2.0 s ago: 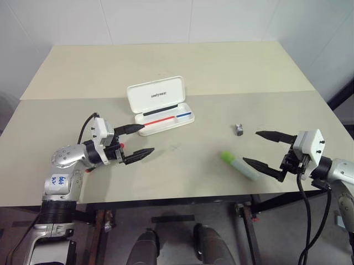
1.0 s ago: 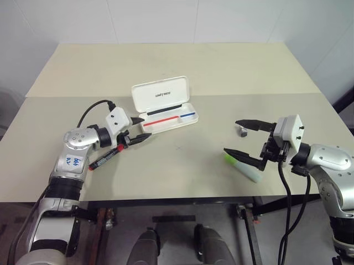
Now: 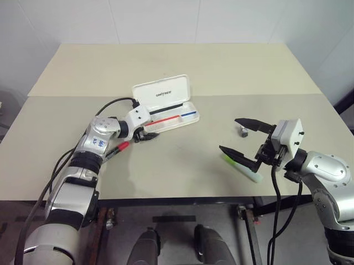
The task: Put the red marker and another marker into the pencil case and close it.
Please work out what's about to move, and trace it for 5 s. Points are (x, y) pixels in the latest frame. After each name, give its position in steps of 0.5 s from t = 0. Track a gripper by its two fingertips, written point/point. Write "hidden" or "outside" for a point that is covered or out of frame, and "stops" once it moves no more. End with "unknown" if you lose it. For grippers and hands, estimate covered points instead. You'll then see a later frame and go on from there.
white pencil case: (165, 105) (165, 105) (176, 119) (180, 129) (182, 135) (182, 139) (181, 139) (181, 139) (183, 139) stops
black marker with red cap: (111, 155) (111, 155) (111, 155) (111, 155) (111, 155) (109, 156) (109, 156) (109, 156) (110, 156) (113, 155) (127, 144)
left gripper: (154, 121)/(159, 134) (155, 122)/(160, 134) (161, 135)/(163, 148) (163, 143)/(165, 162) (164, 149)/(165, 173) (168, 152)/(168, 176) (157, 144)/(162, 170) (105, 148)/(121, 167) (99, 148)/(115, 160) (113, 150)/(120, 156) (129, 140)/(134, 145)
right gripper: (235, 120)/(219, 146) (244, 126)/(232, 154) (241, 126)/(230, 153) (239, 127)/(227, 155) (238, 128)/(225, 155) (234, 131)/(222, 158) (225, 131)/(213, 158) (217, 129)/(207, 156) (212, 130)/(204, 158) (211, 132)/(205, 162) (212, 133)/(206, 163)

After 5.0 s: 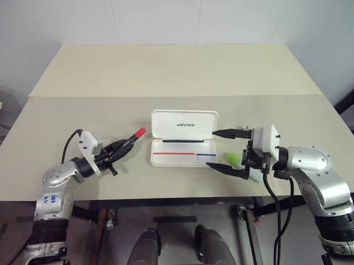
black marker with red cap: (127, 144) (161, 151) (189, 149) (183, 145) (184, 145) (182, 145) (179, 145) stops
green highlighter: (244, 168) (246, 168) (244, 168) (244, 168) (244, 168) (242, 167) (241, 166) (228, 163) (202, 160) (177, 157) (168, 156)
left gripper: (129, 140)/(134, 145) (162, 147)/(166, 155) (190, 146)/(191, 153) (187, 140)/(189, 149) (191, 135)/(194, 158) (174, 135)/(176, 160) (156, 136)/(158, 162) (147, 138)/(148, 165) (144, 142)/(146, 168) (142, 145)/(144, 171) (140, 147)/(142, 173)
right gripper: (212, 133)/(206, 163) (218, 135)/(209, 164) (228, 139)/(214, 167) (233, 137)/(216, 164) (235, 134)/(216, 159) (240, 146)/(226, 165) (246, 159)/(236, 171) (235, 163)/(228, 170) (209, 158)/(204, 166) (182, 153)/(180, 163) (171, 150)/(171, 164)

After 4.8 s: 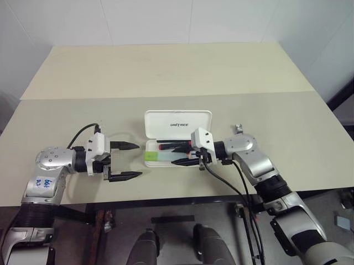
small gray eraser: (238, 130) (238, 130) (238, 130) (238, 130) (238, 130) (238, 130) (238, 130) (223, 136) (203, 144) (200, 154) (202, 158)
left gripper: (140, 147)/(142, 173) (140, 146)/(143, 172) (141, 145)/(143, 172) (144, 145)/(147, 171) (156, 139)/(160, 165) (164, 133)/(169, 159) (165, 131)/(171, 157) (164, 132)/(169, 158) (163, 134)/(166, 161) (158, 136)/(163, 162) (157, 136)/(161, 163)
right gripper: (171, 151)/(171, 162) (171, 147)/(170, 166) (171, 143)/(170, 169) (204, 125)/(193, 146) (242, 118)/(221, 128) (249, 124)/(231, 128) (244, 126)/(233, 128) (225, 133)/(218, 137) (203, 141)/(200, 147) (198, 150)/(196, 157) (196, 147)/(194, 164)

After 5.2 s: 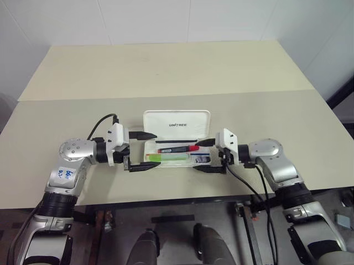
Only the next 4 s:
white pencil case: (178, 139) (178, 139) (178, 139) (179, 140) (181, 140) (181, 145) (181, 150) stops
left gripper: (157, 136)/(161, 163) (157, 139)/(160, 160) (139, 134)/(140, 140) (139, 122)/(139, 125) (151, 110)/(152, 113) (161, 127)/(161, 129) (171, 144)/(171, 146) (167, 147)/(168, 152) (148, 141)/(151, 150)
right gripper: (195, 144)/(192, 167) (202, 136)/(198, 162) (213, 135)/(208, 161) (218, 133)/(211, 159) (218, 130)/(211, 157) (217, 128)/(208, 155) (215, 126)/(204, 153) (220, 126)/(208, 152) (233, 127)/(221, 152)

